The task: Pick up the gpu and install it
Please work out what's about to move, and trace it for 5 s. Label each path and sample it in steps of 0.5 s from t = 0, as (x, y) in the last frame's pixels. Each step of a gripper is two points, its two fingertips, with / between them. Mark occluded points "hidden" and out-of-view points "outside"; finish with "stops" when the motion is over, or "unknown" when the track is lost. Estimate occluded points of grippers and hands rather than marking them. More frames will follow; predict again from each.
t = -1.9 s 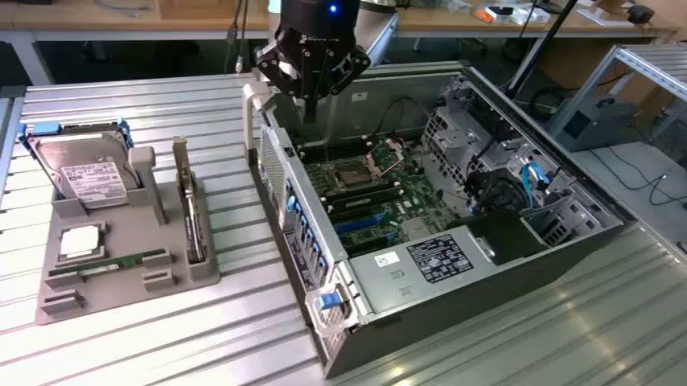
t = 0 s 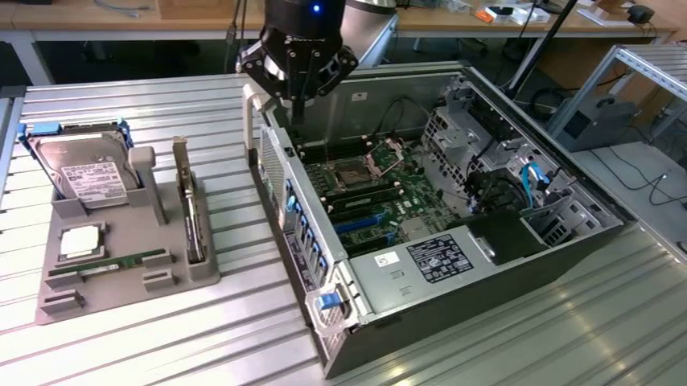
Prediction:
gripper: (295, 119)/(295, 119) (294, 119)/(294, 119) (292, 120)/(292, 120) (291, 120)/(291, 120) (290, 120)/(289, 120) (288, 120)/(288, 120) (287, 120)/(287, 120) (286, 120)/(286, 120) (285, 120)/(285, 120) (283, 121)/(283, 121) (276, 121)/(276, 121)

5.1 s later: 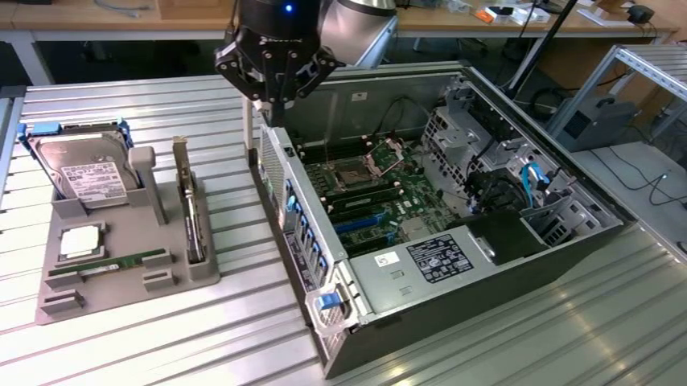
gripper: (276, 121)/(276, 121) (274, 122)/(273, 122) (272, 122)/(271, 122) (270, 122)/(269, 122) (267, 122)/(266, 123) (263, 123)/(263, 123) (260, 123)/(260, 123) (257, 124)/(257, 124) (252, 124)/(251, 124) (245, 125)/(245, 125) (241, 125)/(240, 125)

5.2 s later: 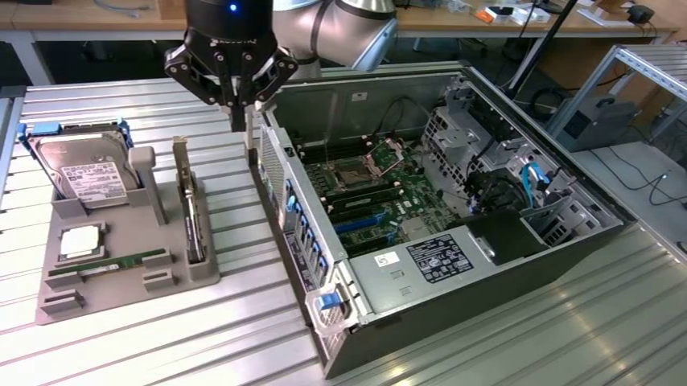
gripper: (239, 126)/(238, 126) (236, 126)/(235, 126) (233, 126)/(232, 126) (229, 127)/(229, 127) (226, 127)/(226, 127) (223, 127)/(222, 127) (220, 128)/(219, 128) (217, 128)/(216, 128) (214, 128)/(214, 128) (211, 129)/(210, 129) (207, 129)/(206, 129)

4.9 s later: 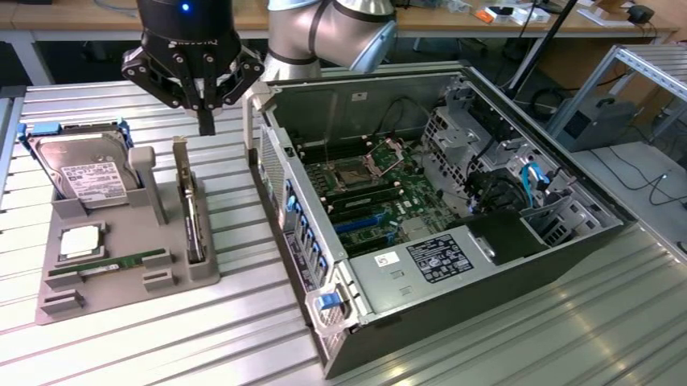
gripper: (208, 129)/(207, 129) (204, 130)/(203, 130) (197, 130)/(197, 130) (191, 131)/(190, 131) (190, 131)/(189, 131) (190, 131)/(189, 131) (190, 131)/(189, 131) (208, 129)/(169, 132) stops

